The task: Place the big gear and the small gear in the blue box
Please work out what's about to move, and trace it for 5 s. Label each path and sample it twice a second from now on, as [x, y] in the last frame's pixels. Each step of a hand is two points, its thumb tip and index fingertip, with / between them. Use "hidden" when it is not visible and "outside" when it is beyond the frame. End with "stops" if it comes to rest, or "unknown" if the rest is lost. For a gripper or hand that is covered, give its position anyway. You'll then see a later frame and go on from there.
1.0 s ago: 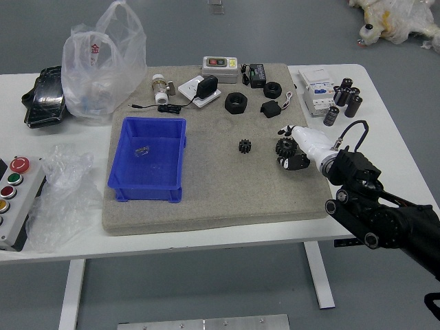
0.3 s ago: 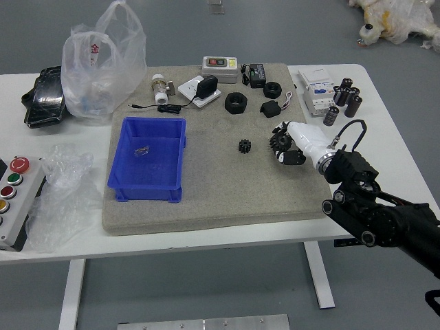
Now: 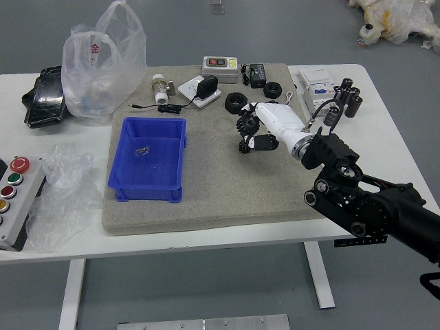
big black gear: [247, 125] [156, 142] [152, 158] [164, 167] [148, 172] [138, 166] stops
small black gear: [245, 146] hidden hidden hidden hidden hidden [245, 146] [246, 146] [248, 148] [239, 138] [177, 135]
white and black robot hand: [245, 137]/[240, 113] [159, 156]/[143, 131] [156, 172]/[138, 150] [171, 177]/[157, 155] [168, 159]/[157, 139] [221, 142]/[216, 124] [243, 153]/[238, 133] [241, 153]/[236, 138] [244, 153]/[239, 143] [237, 144]/[231, 135] [177, 144]/[168, 133]

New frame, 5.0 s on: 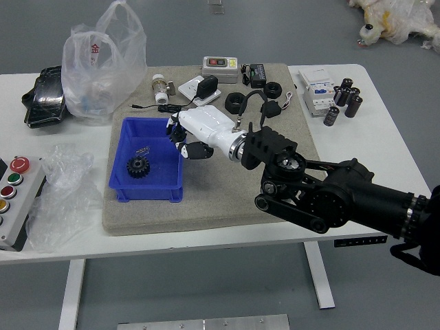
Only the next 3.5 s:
small black gear: [177, 135] [159, 144] [159, 179] [166, 178] stops
white and black robot hand: [177, 144]/[168, 133] [160, 153]/[145, 138] [164, 167]/[147, 141] [207, 124]/[199, 96] [296, 109]/[293, 77] [350, 113]/[334, 85] [361, 111]/[335, 88] [364, 111]/[335, 88]

